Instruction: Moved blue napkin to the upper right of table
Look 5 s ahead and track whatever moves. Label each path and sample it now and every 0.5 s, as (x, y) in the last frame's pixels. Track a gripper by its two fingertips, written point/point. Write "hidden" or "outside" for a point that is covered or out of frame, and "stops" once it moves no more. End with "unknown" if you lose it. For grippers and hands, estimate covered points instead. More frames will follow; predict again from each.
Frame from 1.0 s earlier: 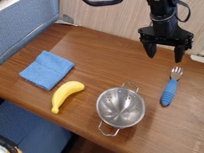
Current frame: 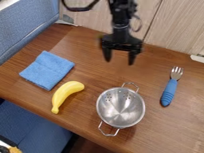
blue napkin: (47, 70) (47, 70) (47, 70) (47, 70) (48, 69) (59, 62) (88, 51) (117, 50) (137, 55) (147, 60) (151, 64)
black robot gripper: (108, 62)/(130, 65) (76, 64)/(99, 64) (45, 67)/(67, 62) (34, 71)/(55, 66) (37, 73)/(57, 68) (49, 66)/(68, 61) (77, 54)/(95, 50) (106, 50)/(124, 48) (125, 55)/(144, 55) (135, 59)/(155, 60) (137, 63)/(158, 65)

